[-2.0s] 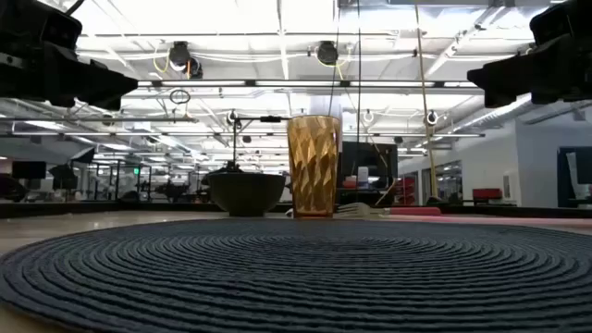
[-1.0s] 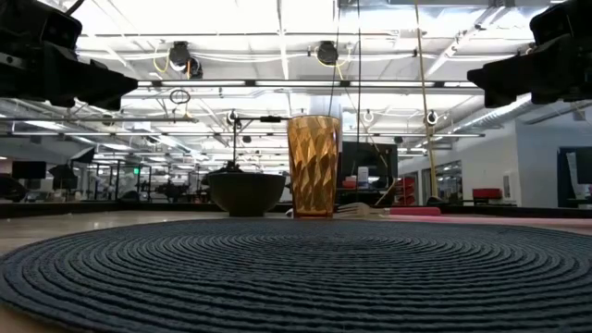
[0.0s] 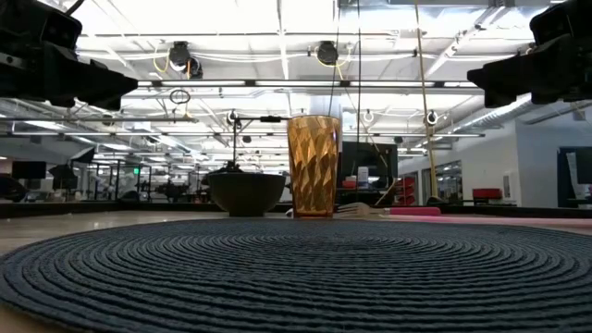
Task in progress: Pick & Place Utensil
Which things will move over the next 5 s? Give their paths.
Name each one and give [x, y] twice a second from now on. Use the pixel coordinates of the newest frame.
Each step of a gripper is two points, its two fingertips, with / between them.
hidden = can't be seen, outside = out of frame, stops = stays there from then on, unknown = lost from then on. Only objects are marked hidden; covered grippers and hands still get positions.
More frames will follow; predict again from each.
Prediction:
robot's left gripper: [134, 84]/[121, 81] [134, 84]/[121, 81] [139, 86]/[126, 82] [140, 62]/[128, 54] [149, 58]/[142, 51] [171, 71]/[171, 68] [195, 53]/[197, 52] [191, 92]/[194, 91] [205, 107]/[209, 105] [206, 139]/[213, 136] [210, 159]/[218, 154]
robot's right gripper: [486, 85]/[472, 91] [486, 81]/[472, 90] [485, 77]/[472, 87] [479, 79]/[467, 90] [461, 74]/[452, 85] [459, 71]/[450, 80] [460, 45]/[451, 54] [441, 19]/[435, 30] [420, 16]/[416, 25] [415, 28]/[411, 37] [415, 31]/[410, 39]

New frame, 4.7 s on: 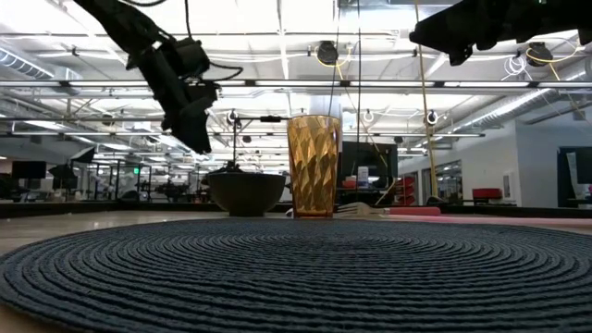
black bowl: [246, 192] [246, 192] [246, 192] [245, 192] [240, 192] [236, 192] [233, 191] [233, 189] [234, 187] [234, 188] [233, 191]
robot's left gripper: [203, 153]/[209, 153] [213, 174]/[222, 168] [223, 190]/[230, 185] stops
robot's right gripper: [415, 29]/[411, 39] [415, 34]/[411, 43] [416, 39]/[412, 47] [416, 39]/[412, 47] [417, 43]/[412, 51] [417, 45]/[413, 53] [418, 45]/[413, 53] [418, 46]/[413, 54] [418, 49]/[413, 56] [421, 67]/[416, 74] [421, 66]/[416, 72]

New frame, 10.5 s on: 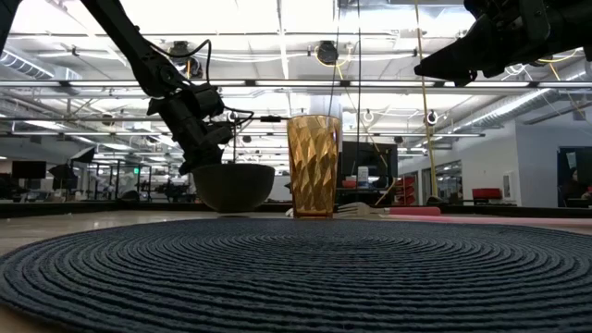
black bowl: [234, 186] [234, 186] [234, 186] [228, 168] [219, 138] [210, 108] [206, 82] [202, 55] [208, 57] [232, 102] [251, 128]
robot's left gripper: [226, 188]/[227, 188] [226, 188]/[227, 188] [226, 188]/[227, 188] [223, 176]/[223, 176] [218, 142]/[218, 142] [219, 127]/[218, 126] [231, 103]/[231, 102] [237, 85]/[236, 84] [245, 74]/[244, 73] [263, 147]/[262, 146] [280, 153]/[280, 152]
robot's right gripper: [421, 66]/[416, 72] [421, 66]/[416, 72] [421, 66]/[416, 72] [421, 66]/[416, 72] [420, 63]/[415, 69] [419, 58]/[414, 65] [419, 57]/[414, 65] [419, 57]/[414, 64] [418, 55]/[414, 63] stops

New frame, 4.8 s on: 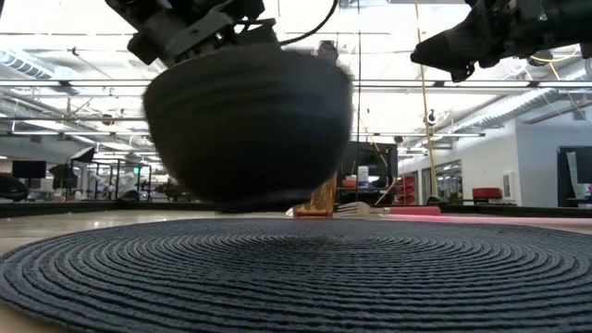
black bowl: [249, 127] [255, 129] [256, 138] [255, 151] [253, 163] [253, 168] stops
robot's left gripper: [278, 154]/[277, 154] [283, 152]/[282, 150] [276, 163]/[276, 162] [277, 163]/[276, 161] [278, 162]/[277, 158] [292, 149]/[288, 140] [270, 91]/[266, 85] [228, 82]/[225, 83] [227, 106]/[227, 106] [208, 120]/[211, 122] [214, 121]/[215, 121]
robot's right gripper: [416, 51]/[412, 59] [416, 51]/[412, 60] [416, 52]/[412, 61] [416, 52]/[412, 61] [416, 52]/[412, 61] [416, 52]/[412, 61] [420, 61]/[415, 69] [425, 81]/[419, 87] [407, 87]/[405, 89] [384, 125]/[384, 127] [393, 171]/[392, 171]

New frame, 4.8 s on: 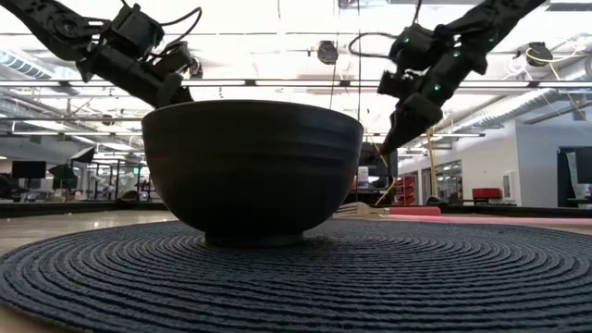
red-handled fork: [389, 211] [389, 211] [389, 211] [389, 211] [390, 211] [390, 211] [396, 206] [401, 185] [387, 141] [366, 90] [342, 59]
robot's left gripper: [213, 122]/[214, 122] [211, 126]/[212, 125] [213, 121]/[213, 119] [214, 118]/[214, 116] [214, 119]/[214, 116] [216, 117]/[215, 115] [216, 117]/[215, 115] [216, 117]/[216, 114] [219, 110]/[218, 107] stops
robot's right gripper: [382, 157]/[381, 157] [398, 191]/[396, 190] [408, 210]/[406, 208] [412, 218]/[410, 215] [414, 218]/[413, 217] [428, 224]/[427, 224] [434, 222]/[434, 221] [428, 192]/[428, 191] [414, 155]/[414, 154] [390, 107]/[390, 106] [370, 78]/[370, 77]

